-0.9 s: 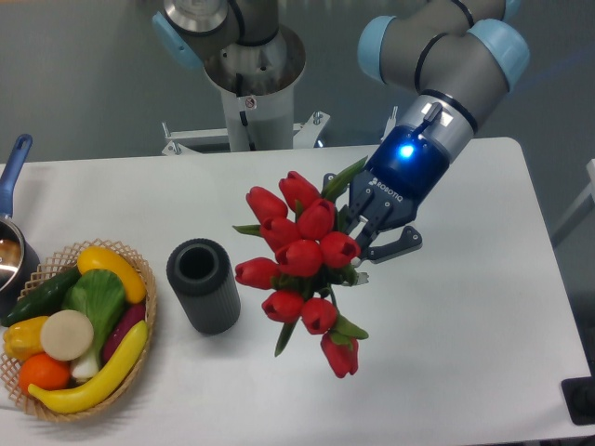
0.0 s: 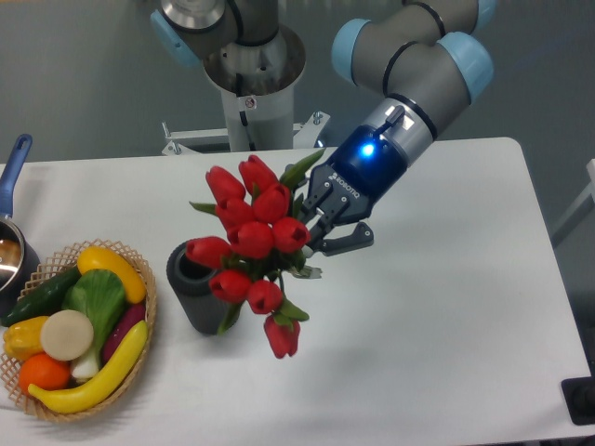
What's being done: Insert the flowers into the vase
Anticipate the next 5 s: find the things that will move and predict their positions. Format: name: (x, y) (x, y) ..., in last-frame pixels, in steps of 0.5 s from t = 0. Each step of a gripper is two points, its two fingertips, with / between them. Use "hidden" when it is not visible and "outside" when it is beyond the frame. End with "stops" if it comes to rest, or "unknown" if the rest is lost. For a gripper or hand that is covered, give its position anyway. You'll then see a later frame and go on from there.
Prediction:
red tulip bouquet: (257, 243) (223, 218) (179, 205) (142, 209) (140, 213) (144, 223) (148, 235) (154, 241) (160, 246) (165, 251) (179, 252)
gripper: (285, 267)/(272, 256) (248, 250)/(236, 238) (197, 235)/(187, 220) (160, 239)/(152, 224) (161, 240)/(153, 226) (166, 245)/(158, 232) (172, 256)/(164, 243) (177, 262)/(169, 249) (186, 270)/(177, 257) (195, 279)/(177, 250) (213, 286)/(183, 239)

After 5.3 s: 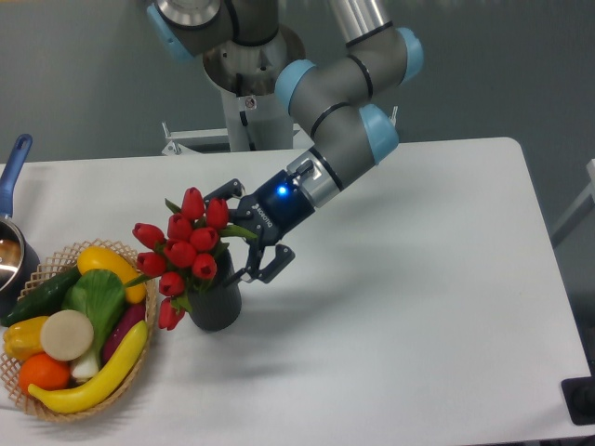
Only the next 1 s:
gripper: (220, 285)/(188, 237) (260, 275)/(225, 233) (366, 255)/(318, 224)

